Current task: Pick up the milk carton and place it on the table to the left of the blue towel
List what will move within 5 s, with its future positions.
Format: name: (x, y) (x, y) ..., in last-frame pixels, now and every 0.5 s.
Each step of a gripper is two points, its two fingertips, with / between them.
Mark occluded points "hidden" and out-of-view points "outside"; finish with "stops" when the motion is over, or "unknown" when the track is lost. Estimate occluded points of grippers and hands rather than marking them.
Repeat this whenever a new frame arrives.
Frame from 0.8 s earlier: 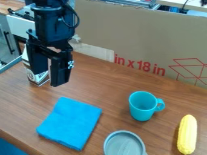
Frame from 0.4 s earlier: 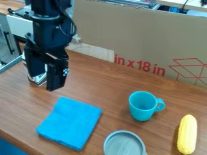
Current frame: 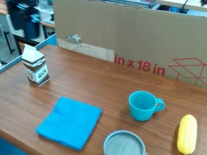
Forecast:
brown and white milk carton: (36, 66) (36, 66) (36, 66) (36, 66) (36, 66) (36, 67) (30, 61) (16, 62) (3, 75) (1, 92) (3, 101)
black robot gripper: (18, 28)/(32, 38) (13, 30)/(27, 39) (13, 33)/(27, 41) (18, 37)/(33, 44) (21, 44)/(37, 50) (21, 55)/(37, 61) (16, 54)/(31, 59) (6, 53)/(15, 57) (0, 61)/(1, 67) (0, 77)/(0, 84) (0, 88)/(0, 95)

